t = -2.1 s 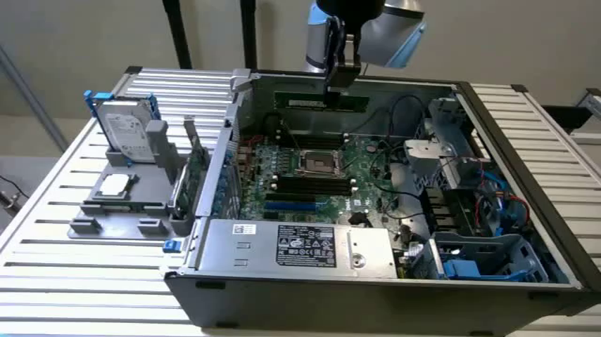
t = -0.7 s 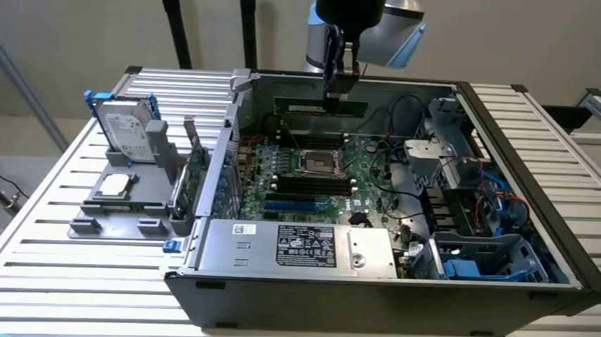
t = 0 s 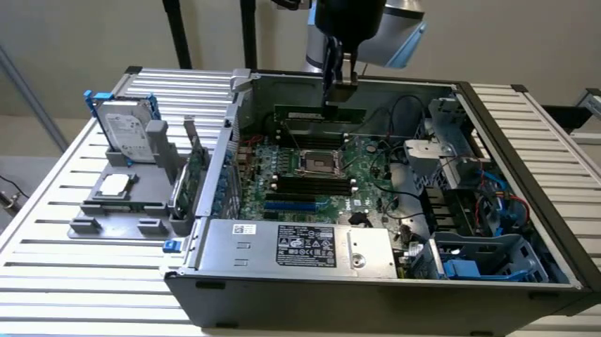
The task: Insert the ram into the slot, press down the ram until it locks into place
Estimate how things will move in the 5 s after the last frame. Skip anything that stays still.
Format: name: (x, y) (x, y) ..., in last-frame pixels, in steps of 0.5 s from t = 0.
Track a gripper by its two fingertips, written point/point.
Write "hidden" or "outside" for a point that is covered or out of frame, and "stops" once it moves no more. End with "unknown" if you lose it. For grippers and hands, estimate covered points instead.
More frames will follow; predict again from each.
green RAM stick: (320, 114) (321, 120) (322, 124) (322, 129) (322, 134) (321, 139) (321, 143) (320, 148) (319, 152) (319, 156) (318, 160)
gripper: (331, 107)/(332, 108) (331, 111)/(331, 112) (332, 116)/(332, 117) (333, 120)/(333, 122) (332, 125)/(332, 126) (331, 129)/(331, 130) (330, 133)/(330, 135) (329, 137)/(329, 139) (328, 141)/(328, 143) (327, 145)/(327, 146) (326, 149)/(326, 150)

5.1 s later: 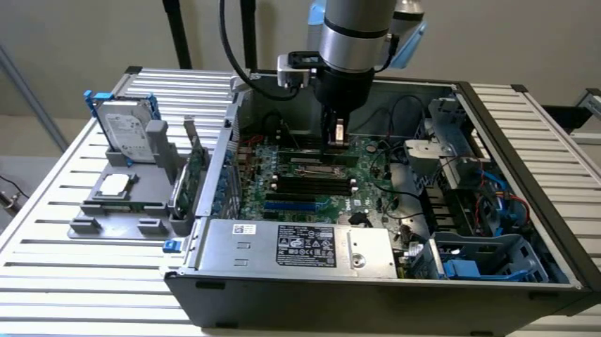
green RAM stick: (317, 161) (317, 165) (317, 169) (316, 173) (316, 176) (316, 177) (316, 177) stops
gripper: (325, 150)/(326, 151) (325, 153)/(325, 154) (324, 157)/(324, 158) (323, 160)/(323, 162) (322, 164)/(322, 165) (322, 164)/(322, 166) (322, 165)/(322, 166) stops

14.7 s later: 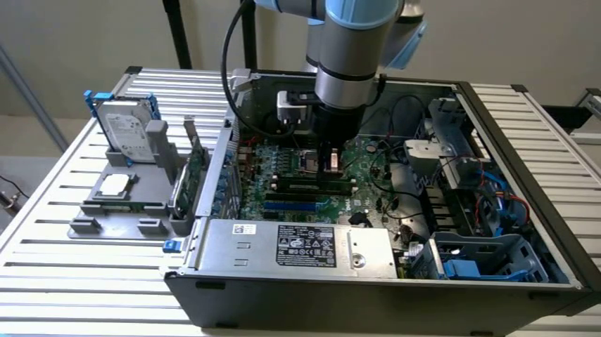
gripper: (320, 170)/(321, 174) (319, 165)/(319, 170) (318, 166)/(318, 167) (318, 166)/(318, 167) (318, 167)/(318, 167) (318, 167)/(318, 167) (317, 168)/(317, 168) (316, 170)/(316, 171) (315, 173)/(315, 173) (317, 166)/(317, 167) (319, 161)/(319, 161)

